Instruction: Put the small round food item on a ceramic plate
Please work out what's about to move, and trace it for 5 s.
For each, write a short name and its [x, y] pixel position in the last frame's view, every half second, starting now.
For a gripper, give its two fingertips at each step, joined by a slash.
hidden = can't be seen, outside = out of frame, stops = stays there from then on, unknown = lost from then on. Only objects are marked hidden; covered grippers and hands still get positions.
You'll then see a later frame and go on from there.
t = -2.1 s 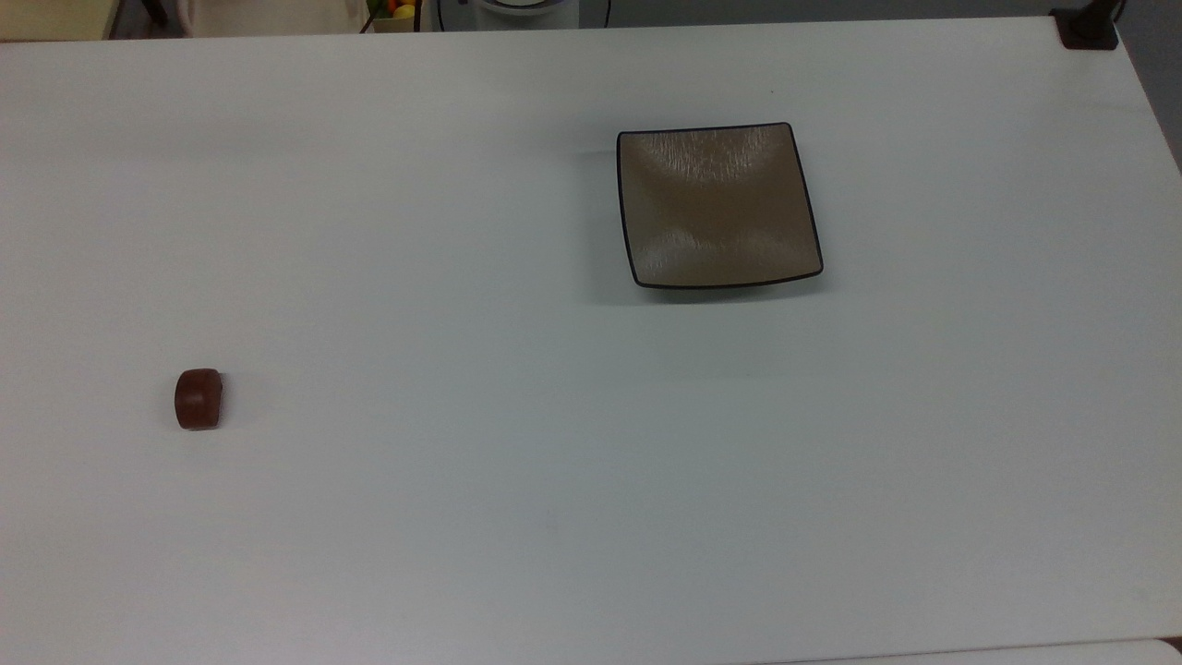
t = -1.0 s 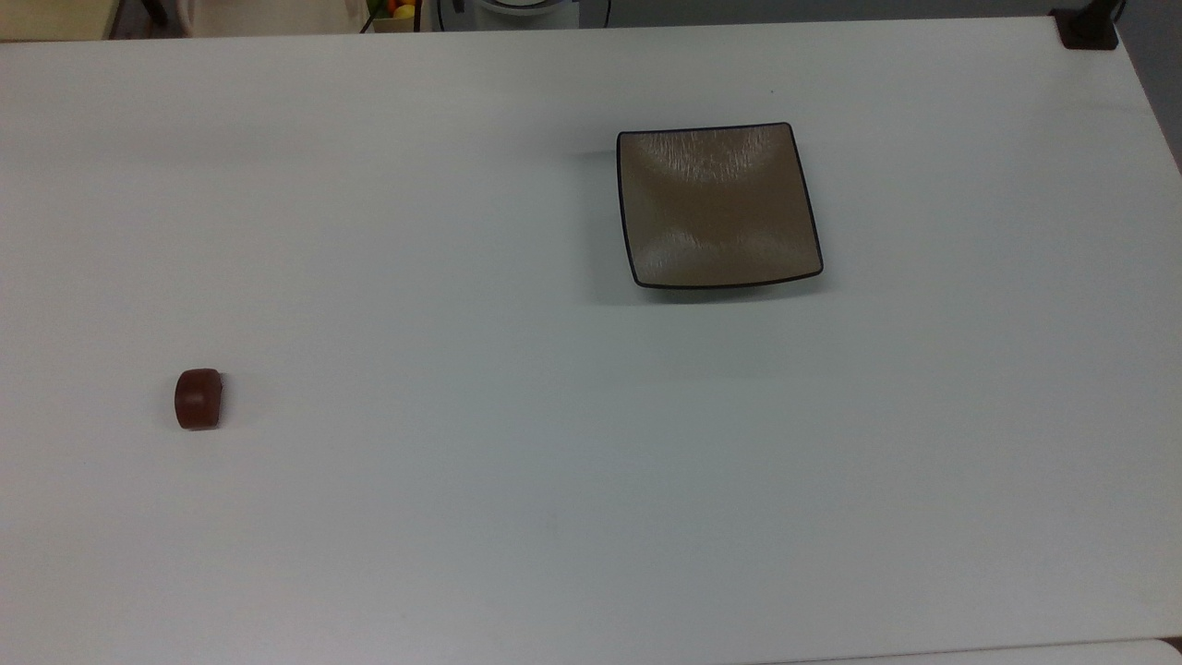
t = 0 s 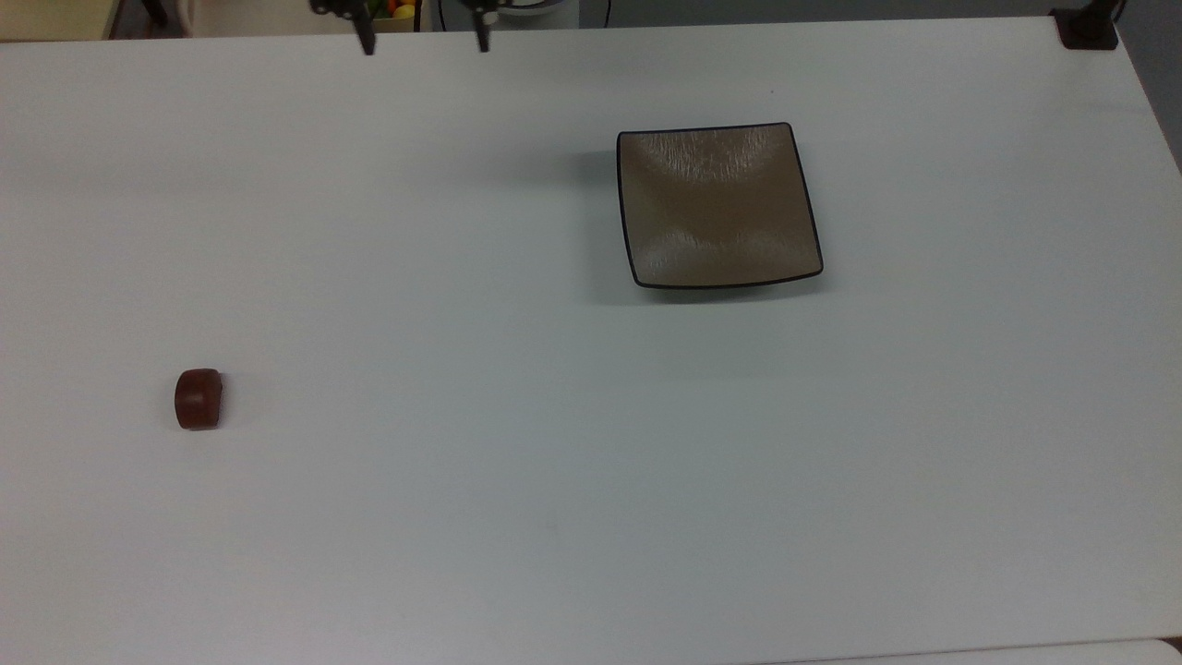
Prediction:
small round brown food item: [198, 399] [198, 399] [198, 399] [198, 399] [198, 399] [198, 399] [198, 399] [198, 399] [196, 399] [189, 395] [180, 367]
black two-finger gripper: [369, 52]/[484, 48] [230, 94]/[346, 103] [123, 178]/[234, 195] [79, 258]/[186, 272] [88, 324]/[192, 332] [98, 366]/[198, 368] [118, 386]/[216, 392] [140, 403]/[230, 409] [156, 406]/[220, 411] [172, 398]/[204, 402] [162, 367]/[197, 371]

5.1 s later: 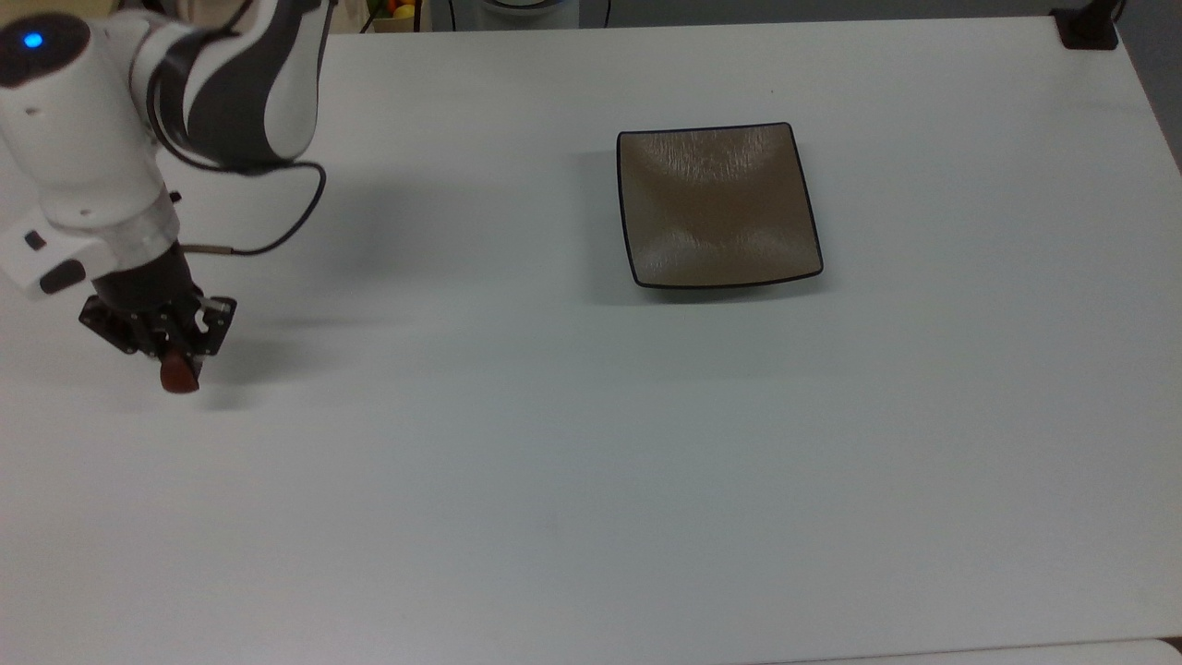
small round brown food item: [179, 364] [232, 241] [346, 118] [528, 98] [660, 143] [691, 175] [704, 211] stops
black two-finger gripper: [161, 364]/[196, 368] [214, 241]/[251, 241] [327, 116]/[366, 111] [510, 94]/[545, 88] [643, 139]/[677, 138] [676, 174]/[707, 172] [689, 209]/[718, 207] [684, 215]/[719, 213] [666, 222]/[735, 216] [661, 216]/[748, 209] [634, 152]/[734, 151]

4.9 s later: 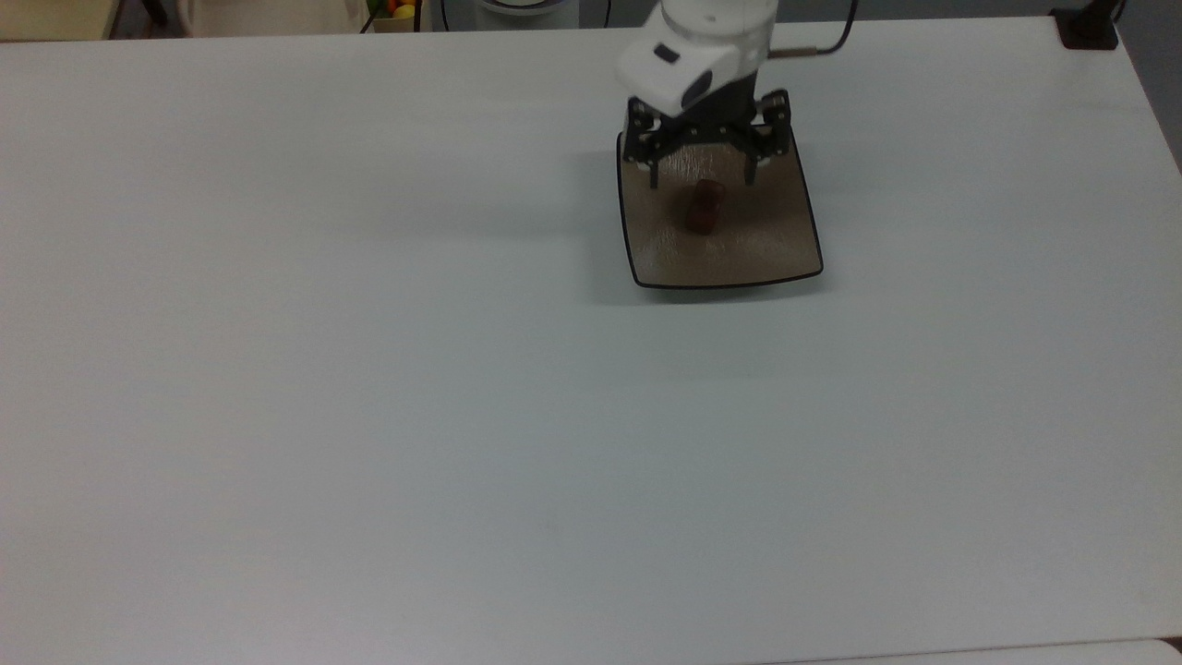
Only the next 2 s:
black two-finger gripper: [654, 187]/[750, 183] [582, 59]/[693, 66] outside [445, 54]/[558, 48] [451, 57]/[564, 51]

